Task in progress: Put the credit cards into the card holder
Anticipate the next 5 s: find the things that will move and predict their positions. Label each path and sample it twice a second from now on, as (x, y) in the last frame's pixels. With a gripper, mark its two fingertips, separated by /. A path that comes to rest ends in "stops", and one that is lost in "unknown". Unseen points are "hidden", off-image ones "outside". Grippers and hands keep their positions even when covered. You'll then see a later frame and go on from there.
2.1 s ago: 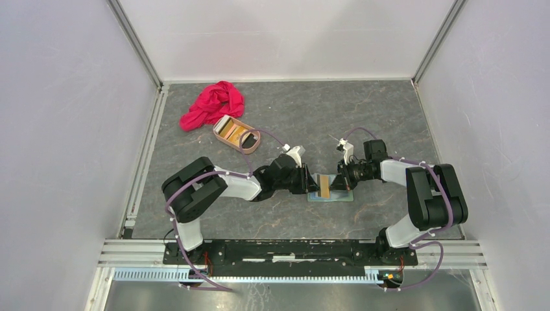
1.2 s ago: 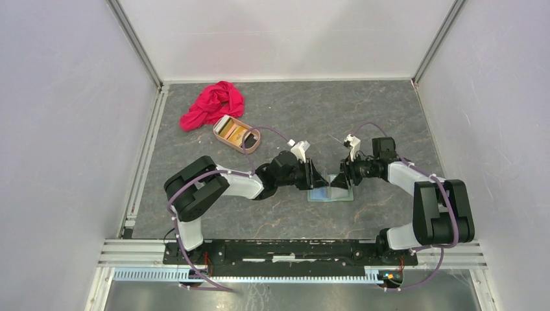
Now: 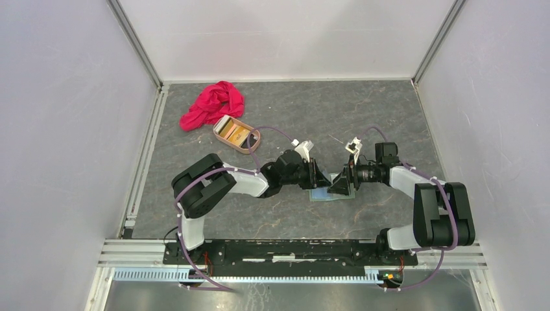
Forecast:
robot's left gripper: (328, 184)/(331, 184) (329, 183)/(332, 183) (328, 183)/(331, 183) (324, 185)/(328, 184) (323, 184)/(328, 184) (325, 183)/(329, 182) (327, 181)/(331, 180) (327, 180)/(331, 180) (326, 179)/(330, 179) (324, 166)/(327, 166) (329, 169)/(329, 169)
robot's right gripper: (327, 190)/(333, 181) (328, 188)/(335, 181) (329, 187)/(335, 180) (332, 185)/(337, 180) (333, 186)/(340, 179) (335, 191)/(343, 178) (334, 192)/(342, 178) (334, 186)/(343, 173) stops

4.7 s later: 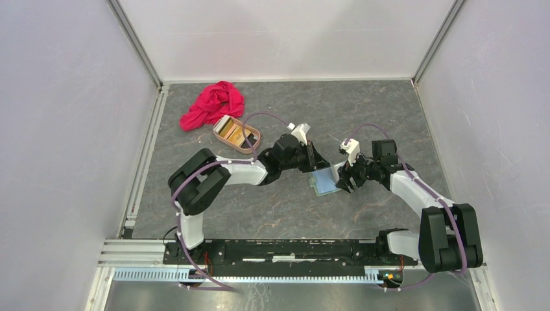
robot's left gripper: (329, 165)/(330, 165) (332, 168)/(332, 168) (335, 169)/(335, 169) (339, 169)/(339, 169) (330, 166)/(330, 166) (306, 169)/(306, 169) (260, 167)/(278, 171) (254, 170)/(272, 172) (242, 134)/(259, 130) (220, 112)/(241, 117) (215, 115)/(233, 122)
robot's right gripper: (336, 184)/(345, 172) (336, 185)/(346, 172) (335, 186)/(342, 177) (336, 182)/(342, 176) (345, 176)/(345, 176) (355, 164)/(361, 159) (338, 182)/(338, 182) (332, 184)/(332, 184) (328, 164)/(331, 155) (326, 169)/(329, 160) (326, 172)/(329, 163)

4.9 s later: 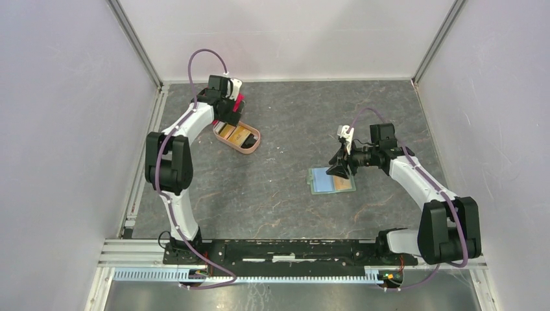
robot's left gripper: (216, 115)/(234, 122) (213, 118)/(229, 125) (213, 120)/(227, 126) (215, 119)/(226, 123) (216, 119)/(224, 123) (217, 119)/(224, 122) (220, 120)/(223, 121) (221, 119)/(222, 120) (223, 118)/(223, 118) stops

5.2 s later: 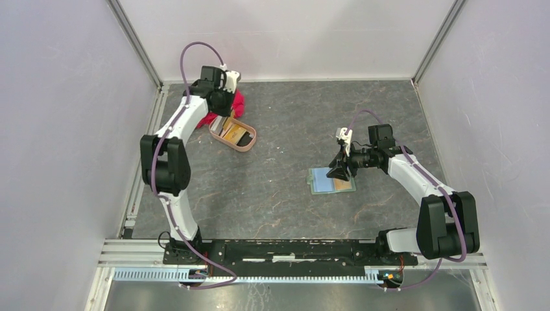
gold card with black stripe: (228, 120) (272, 146) (299, 168) (312, 169) (319, 169) (318, 171) (318, 176) (324, 180) (327, 183) stops
robot's left gripper: (230, 114)/(230, 114) (271, 143)/(271, 143) (299, 163)/(299, 163) (311, 164)/(311, 164) (315, 163)/(315, 163) (315, 164)/(315, 164) (312, 172)/(312, 172) (321, 176)/(321, 176) stops
robot's right gripper: (327, 175)/(329, 166) (331, 169)/(333, 160) (328, 179)/(328, 170) (324, 181)/(324, 172) (323, 179)/(323, 173) (324, 177)/(325, 171) (342, 163)/(344, 159) (345, 167)/(345, 166) (347, 173)/(348, 173) stops

